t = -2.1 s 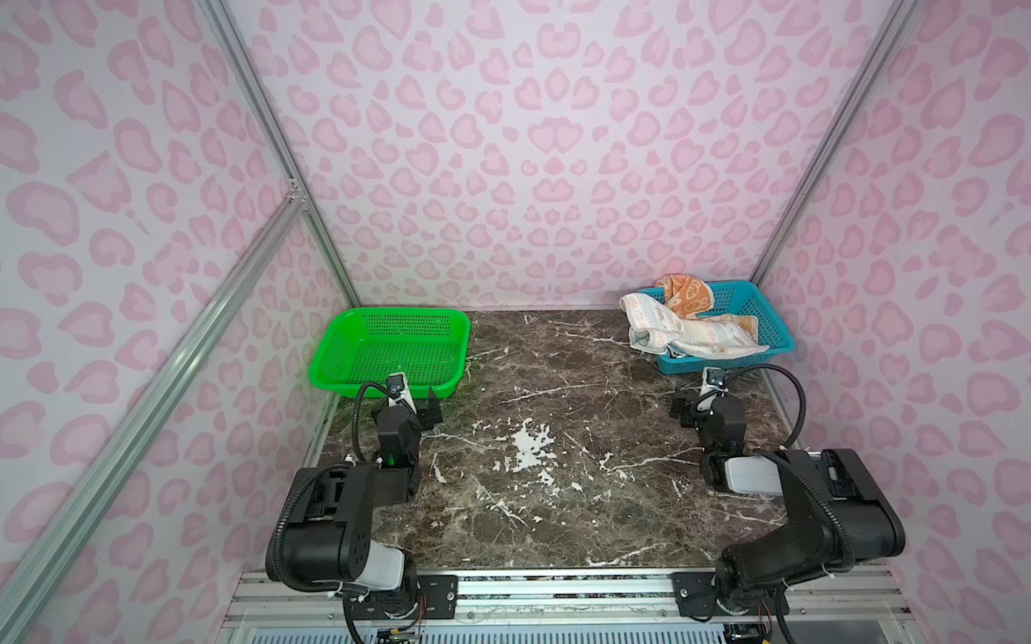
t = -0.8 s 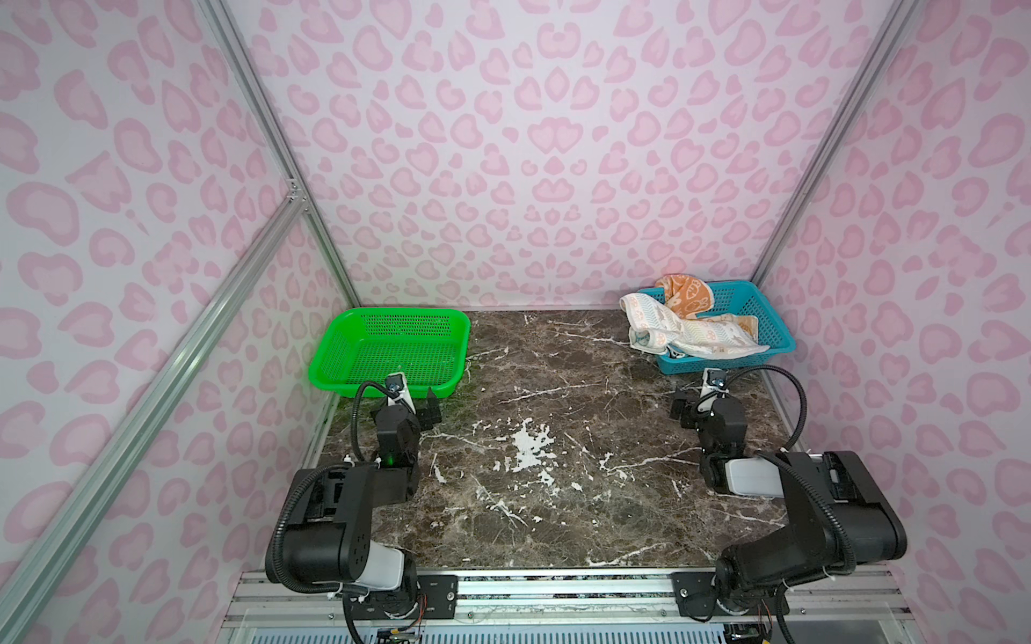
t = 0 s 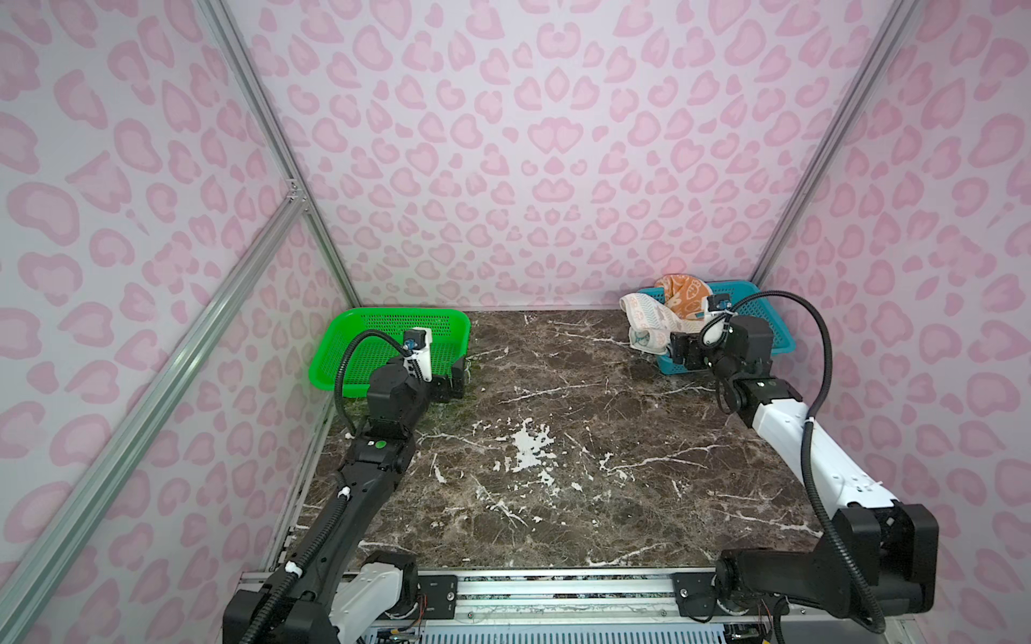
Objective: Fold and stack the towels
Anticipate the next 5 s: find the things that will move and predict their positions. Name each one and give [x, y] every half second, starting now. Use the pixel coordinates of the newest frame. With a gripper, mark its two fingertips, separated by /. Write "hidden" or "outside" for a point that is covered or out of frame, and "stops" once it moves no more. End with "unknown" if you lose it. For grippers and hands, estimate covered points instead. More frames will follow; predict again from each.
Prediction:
pastel striped towel: [686, 330] [686, 330] [685, 329] [677, 322] [649, 334] [590, 391] [562, 422] [558, 434] [570, 425] stops
robot's left gripper: [422, 351]/[464, 359] [455, 373]/[493, 385] [459, 375]/[496, 388] [467, 359]/[504, 371] [492, 341]/[526, 358] [483, 351]/[519, 373] [478, 364]/[514, 383] [459, 361]/[497, 370] [425, 365]/[464, 369] [423, 369]/[462, 373] [445, 378]/[482, 390]
robot's right gripper: [670, 335]/[708, 331] [638, 336]/[665, 331] [657, 328]/[658, 327] [684, 279]/[684, 279] [645, 237]/[646, 237] [611, 294]/[612, 294] [630, 365]/[643, 360] [586, 429]/[604, 408] [552, 503]/[562, 479] [547, 491]/[549, 486] [556, 433]/[556, 433]

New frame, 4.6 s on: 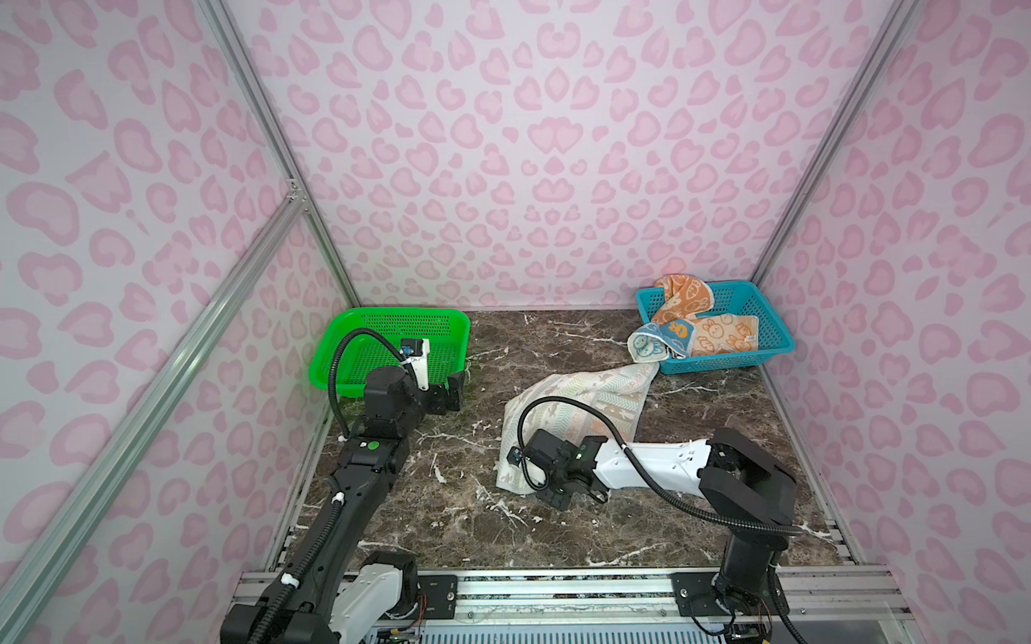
pastel striped towel: [570, 423] [569, 417] [574, 409] [582, 401] [583, 398] [579, 396] [578, 396] [578, 392] [573, 370] [567, 362] [568, 399]
robot's left gripper: [423, 369]/[462, 373] [454, 381]/[489, 395] [496, 400]/[528, 421] [517, 411]/[550, 425] [522, 409]/[548, 413] [498, 396]/[519, 400] [505, 410]/[524, 416] [508, 399]/[509, 399] [481, 310]/[481, 310] [461, 304]/[462, 305] [481, 287]/[481, 287]
robot's right gripper: [550, 487]/[550, 487] [557, 421]/[557, 421] [566, 372]/[567, 371] [571, 356]/[572, 355] [588, 352]/[588, 351] [608, 349]/[609, 349] [609, 352]/[609, 352] [617, 348]/[618, 348] [642, 309]/[643, 308] [683, 302]/[684, 301] [666, 286]/[667, 286]

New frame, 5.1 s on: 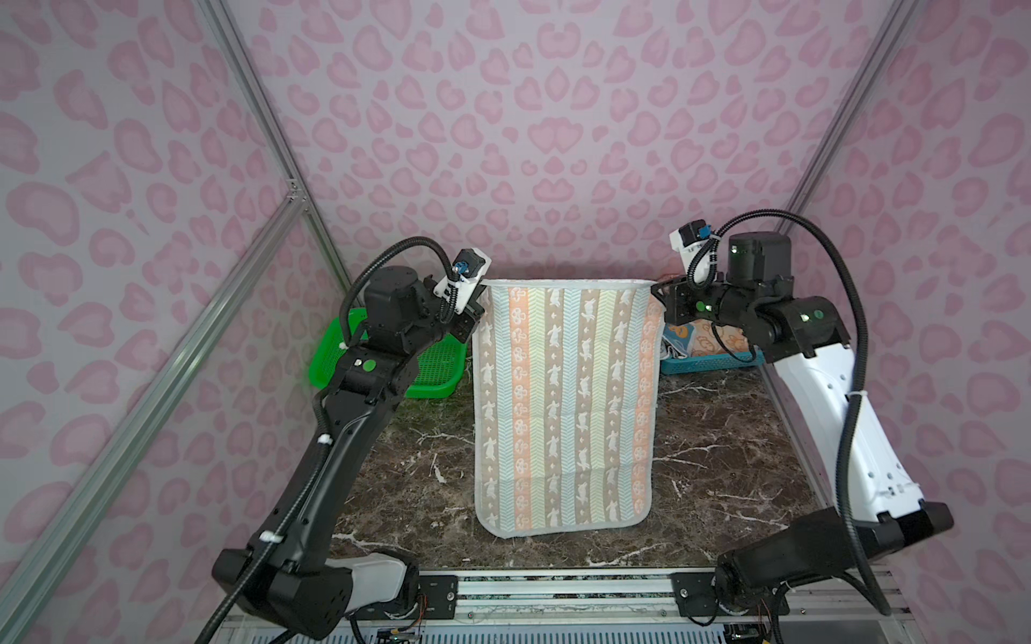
pastel striped towel: [565, 406] [564, 399] [564, 417] [564, 424] [565, 426] stops
robot's left gripper: [482, 287]/[482, 287] [494, 319]/[494, 319] [499, 385]/[499, 385] [506, 423]/[506, 423] [506, 440]/[506, 440] [506, 453]/[506, 453] [503, 460]/[506, 465] [495, 453]/[503, 470] [516, 432]/[525, 440] [521, 463]/[521, 463] [514, 475]/[514, 475]
robot's right gripper: [655, 289]/[655, 289] [629, 326]/[630, 326] [623, 391]/[623, 391] [623, 433]/[624, 432] [624, 461]/[624, 460] [627, 473]/[628, 471] [630, 480]/[635, 469] [625, 472]/[630, 460] [612, 463]/[620, 459] [614, 475]/[622, 473] [615, 479]/[621, 477]

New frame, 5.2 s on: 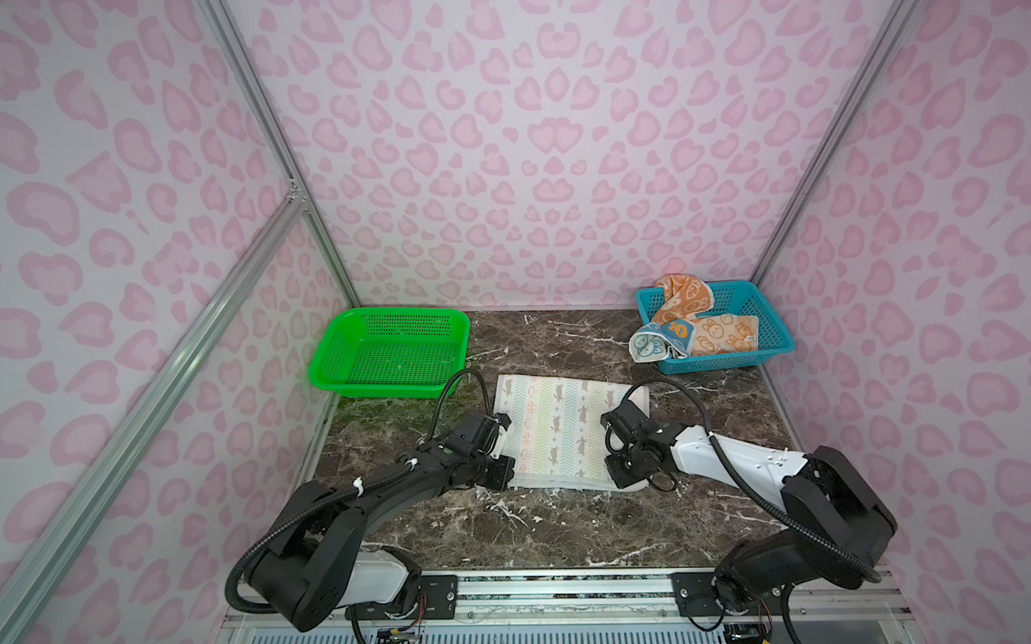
robot's left gripper: [513, 471]/[513, 471] [542, 390]/[542, 390] [519, 389]/[519, 389] [500, 403]/[500, 403] [515, 389]/[515, 389] [508, 394]/[508, 394] [498, 385]/[509, 385] [484, 387]/[498, 387] [477, 387]/[492, 387] [481, 383]/[492, 383] [492, 383]/[492, 383]
robot's right gripper: [613, 475]/[620, 472] [606, 399]/[607, 399] [604, 399]/[604, 399] [594, 402]/[595, 402] [598, 390]/[599, 390] [615, 395]/[615, 395] [620, 389]/[626, 388] [616, 390]/[627, 390] [616, 389]/[628, 389] [616, 386]/[622, 386] [620, 383]/[620, 383]

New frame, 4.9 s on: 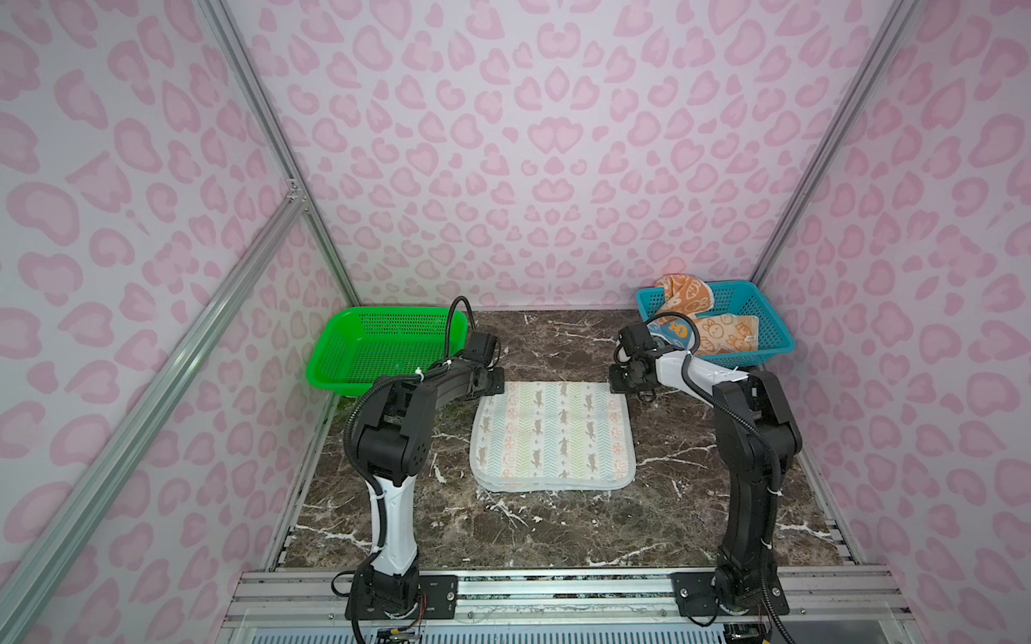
pastel striped towel: [553, 436] [557, 431] [559, 435] [557, 446] [557, 459] [557, 459] [557, 459] [557, 459] [557, 459] [559, 449] [559, 449]
robot's left gripper: [491, 382]/[492, 382] [500, 369]/[501, 369] [504, 377]/[505, 377] [498, 400]/[498, 400] [491, 432]/[493, 434] [472, 431]/[489, 444] [513, 408]/[527, 413] [518, 458]/[518, 458] [509, 457]/[509, 457] [512, 440]/[512, 440] [518, 436]/[518, 436]
robot's right gripper: [619, 385]/[620, 385] [626, 377]/[626, 377] [633, 387]/[633, 387] [634, 423]/[635, 423] [629, 459]/[630, 457] [630, 471]/[641, 449] [602, 437]/[614, 429] [605, 474]/[608, 474] [624, 472]/[628, 473] [631, 455]/[635, 455] [586, 454]/[587, 454]

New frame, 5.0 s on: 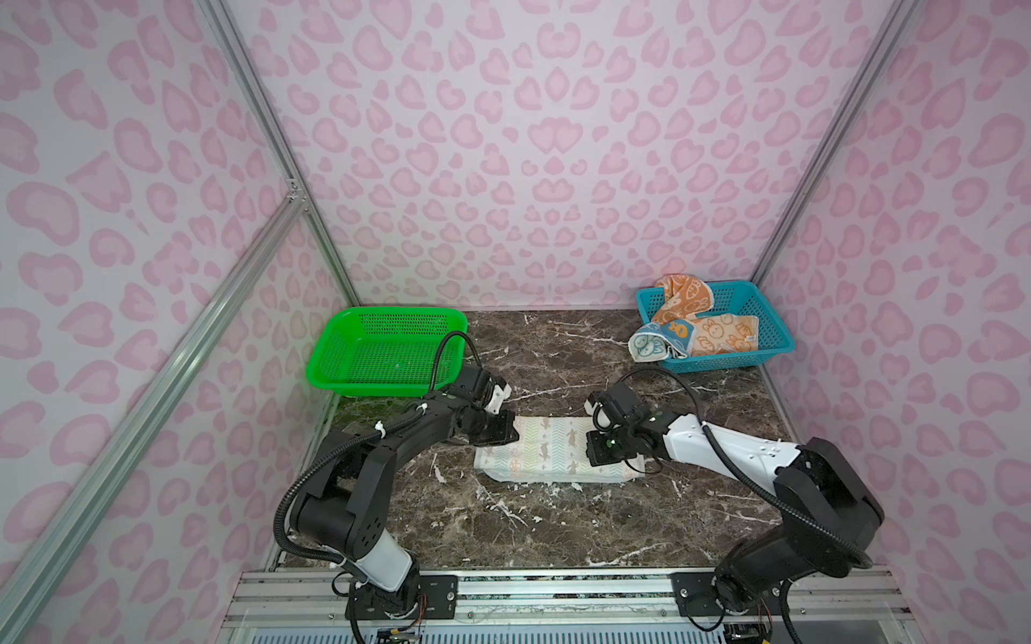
robot's left gripper: [518, 436]/[518, 436] [510, 457]/[510, 457] [505, 450]/[505, 450] [509, 465]/[509, 465] [507, 465]/[507, 465] [507, 434]/[507, 434] [499, 429]/[499, 429] [494, 417]/[501, 416] [453, 404]/[487, 398] [425, 427]/[458, 413] [430, 438]/[461, 420]
robot's right gripper: [586, 454]/[588, 454] [562, 467]/[563, 467] [579, 460]/[580, 460] [581, 477]/[582, 477] [621, 476]/[621, 476] [611, 447]/[611, 447] [618, 432]/[618, 432] [595, 427]/[606, 424] [537, 473]/[554, 440] [513, 487]/[520, 455] [509, 479]/[513, 462]

